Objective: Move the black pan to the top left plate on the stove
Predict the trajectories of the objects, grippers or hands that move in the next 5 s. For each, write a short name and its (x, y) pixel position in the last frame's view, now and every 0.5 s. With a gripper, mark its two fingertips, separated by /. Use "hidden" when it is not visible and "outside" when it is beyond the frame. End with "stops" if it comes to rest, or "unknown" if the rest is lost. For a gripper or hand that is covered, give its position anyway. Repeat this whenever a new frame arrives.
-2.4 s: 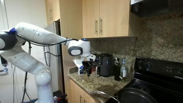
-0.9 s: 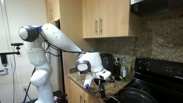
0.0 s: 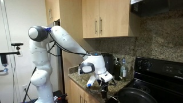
black frying pan with metal handle: (134, 98) (134, 98) (134, 98) (136, 97) (137, 96) (139, 96) (140, 97) stops
gripper: (107, 101)/(107, 92) (105, 101)/(105, 92) (108, 101)/(108, 97) (108, 101)/(108, 100) (115, 95)/(115, 95) (120, 80)/(120, 80) (121, 81)/(120, 80) (118, 84)/(116, 82) (112, 86)/(110, 82) (114, 92)/(112, 86) (112, 92)/(111, 86)

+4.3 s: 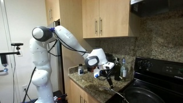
black frying pan with metal handle: (140, 97) (140, 97) (140, 97) (140, 97) (141, 97) (140, 93) (138, 87) stops
gripper: (113, 88)/(110, 82) (113, 94)/(112, 88) (110, 92)/(110, 86) (110, 92)/(110, 87) (110, 93)/(110, 91) (114, 88)/(114, 87) (116, 84)/(115, 84) (121, 87)/(120, 87) (125, 84)/(125, 84) (127, 83)/(123, 81) (120, 86)/(115, 82)

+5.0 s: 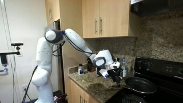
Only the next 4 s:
black frying pan with metal handle: (139, 86) (139, 86) (139, 86) (140, 86) (141, 87) (143, 87) stops
gripper: (120, 86)/(115, 82) (120, 89)/(115, 84) (119, 92)/(116, 88) (118, 87)/(117, 86) (118, 86)/(117, 86) (121, 86)/(120, 85) (122, 82)/(121, 82) (121, 84)/(120, 83) (122, 80)/(117, 77)

